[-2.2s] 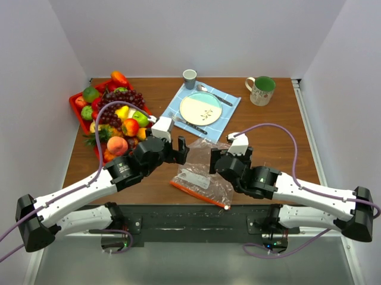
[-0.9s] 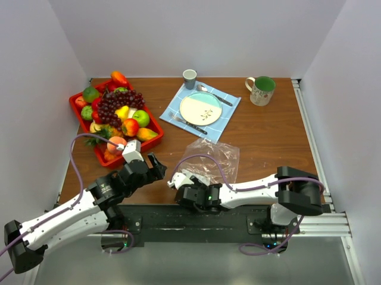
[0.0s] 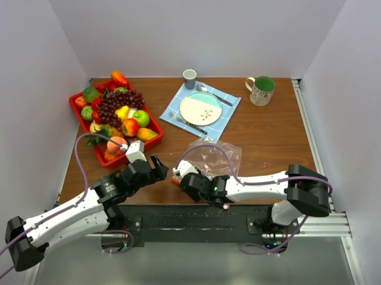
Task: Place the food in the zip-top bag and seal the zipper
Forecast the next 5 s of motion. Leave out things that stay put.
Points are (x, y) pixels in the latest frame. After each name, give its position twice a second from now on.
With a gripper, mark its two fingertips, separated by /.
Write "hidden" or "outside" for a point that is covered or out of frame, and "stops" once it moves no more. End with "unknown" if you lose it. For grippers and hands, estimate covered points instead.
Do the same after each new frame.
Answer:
clear zip-top bag with orange zipper: (208, 172) (210, 170) (212, 168) (214, 167) (213, 165) (213, 164) (220, 157) (225, 155) (223, 155) (218, 154) (216, 156)
robot's left gripper: (152, 172)/(167, 168) (153, 172)/(167, 169) (158, 177)/(170, 175) (171, 174)/(180, 173) (179, 167)/(186, 167) (186, 163)/(190, 163) (183, 155)/(183, 155) (199, 160)/(199, 160) (183, 148)/(192, 149) (129, 136)/(146, 127) (98, 146)/(114, 134)
robot's right gripper: (193, 190)/(199, 183) (193, 191)/(201, 182) (197, 182)/(198, 182) (193, 172)/(193, 172) (191, 168)/(191, 168) (194, 161)/(194, 161) (213, 148)/(213, 148) (207, 135)/(207, 135) (210, 142)/(210, 142) (203, 141)/(203, 141) (200, 144)/(200, 144)

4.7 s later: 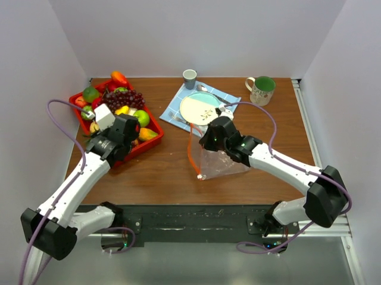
peach: hidden (117, 145) (117, 145) (116, 146) (130, 145) (172, 144) (191, 147) (195, 150) (221, 158) (231, 161) (232, 161)
robot's left gripper: (110, 143)/(127, 131) (100, 148)/(117, 136) (105, 149)/(121, 138) (106, 148)/(120, 139) (116, 140)/(131, 132) (171, 140)/(184, 137) (185, 143)/(197, 140) (190, 147)/(202, 145) (187, 146)/(203, 145) (136, 118)/(156, 110) (116, 125)/(136, 118)

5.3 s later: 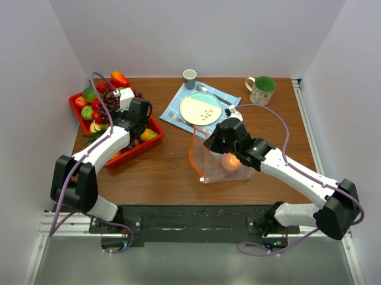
red-yellow apple: hidden hidden hidden (196, 152) (213, 154) (223, 149) (220, 150) stops
robot's left gripper: (119, 125)/(137, 119) (123, 125)/(135, 121) (135, 122)/(148, 118) (190, 146)/(200, 145) (188, 144)/(204, 143) (121, 92)/(140, 85) (100, 101)/(120, 97) (96, 105)/(117, 102) (101, 108)/(116, 106) (106, 109)/(106, 109) (99, 103)/(99, 103)

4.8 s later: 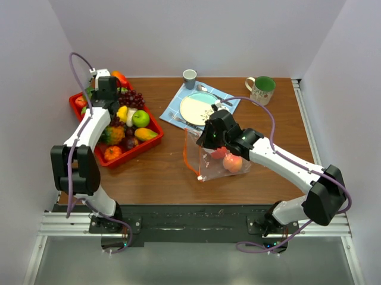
clear zip-top bag with orange zipper: (215, 156) (214, 155) (206, 147) (194, 143) (189, 142) (186, 137) (181, 129) (184, 134) (187, 140) (195, 140) (210, 141)
peach: (233, 163) (233, 163) (223, 159) (209, 157) (198, 156) (192, 154) (186, 150) (194, 152) (202, 155) (207, 157) (220, 162)
red-yellow apple: (219, 151) (218, 150) (209, 146) (197, 143) (189, 140) (185, 138) (182, 135) (188, 137) (196, 141) (205, 141) (220, 145)
bunch of dark red grapes: (109, 110) (103, 105) (129, 96) (167, 106) (178, 113) (177, 116) (175, 116) (178, 129) (182, 143) (189, 144) (205, 146)
robot's left gripper: (102, 106)/(102, 106) (97, 98)/(97, 98) (124, 92)/(125, 92) (164, 102)/(164, 102) (176, 107)/(176, 107) (173, 114)/(173, 114) (173, 115)/(177, 115) (168, 117)/(178, 118) (155, 120)/(164, 119) (159, 133)/(165, 133) (202, 133)/(202, 133)
robot's right gripper: (198, 142)/(198, 142) (198, 142)/(198, 142) (194, 132)/(194, 132) (186, 126)/(186, 126) (183, 117)/(183, 117) (184, 113)/(184, 113) (184, 112)/(184, 112) (183, 111)/(183, 111) (184, 114)/(184, 114) (188, 115)/(188, 115) (217, 118)/(217, 118)

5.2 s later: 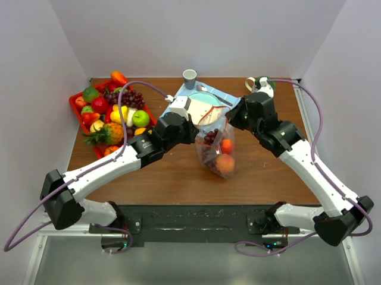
peach: (224, 163) (236, 157) (234, 160) stops
red-yellow apple: (226, 146) (234, 141) stops
bunch of dark red grapes: (210, 147) (219, 147) (215, 153) stops
green apple: (141, 119) (141, 119) hidden (141, 119) (141, 119) (142, 119) (158, 123) (191, 135) (203, 141) (205, 145) (205, 145)
robot's left gripper: (198, 130)/(198, 130) (183, 130)/(193, 131) (135, 111)/(154, 105) (127, 118)/(146, 112) (131, 118)/(149, 112) (134, 117)/(146, 112) (147, 117)/(160, 114) (186, 128)/(198, 128) (196, 134)/(209, 133) (192, 129)/(203, 128) (186, 135)/(193, 136)
robot's right gripper: (228, 114)/(228, 114) (220, 125)/(220, 125) (210, 125)/(210, 125) (205, 126)/(205, 126) (205, 127)/(205, 127) (208, 125)/(208, 125) (211, 124)/(211, 124) (211, 123)/(211, 123) stops

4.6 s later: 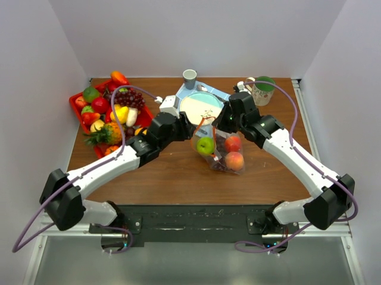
clear zip-top bag with orange zipper: (219, 147) (219, 147) (225, 137) (233, 127) (233, 136) (238, 140) (233, 145) (230, 146) stops
peach: (234, 160) (234, 160) hidden hidden (238, 148) (251, 153) (250, 158) stops
red-yellow apple: (232, 143) (232, 143) hidden hidden (234, 131) (245, 137) (244, 142) stops
bunch of dark red grapes: (215, 153) (215, 153) (217, 147) (223, 135) (226, 141) (234, 144) (230, 150) (228, 152) stops
green apple: (205, 145) (205, 145) (223, 139) (241, 133) (239, 144) (242, 147) (233, 152) (229, 154) stops
robot's left gripper: (187, 127)/(195, 127) (187, 138)/(195, 139) (201, 140)/(201, 140) (223, 117)/(223, 117) (222, 132)/(222, 132) (218, 138)/(218, 138) (196, 143)/(206, 144) (130, 123)/(146, 115) (123, 139)/(136, 131) (123, 143)/(136, 135) (125, 142)/(138, 134)
robot's right gripper: (214, 123)/(214, 123) (214, 123)/(214, 123) (222, 117)/(222, 117) (253, 106)/(253, 106) (245, 119)/(245, 119) (252, 111)/(252, 111) (234, 124)/(234, 124) (227, 124)/(227, 124) (225, 126)/(225, 126) stops

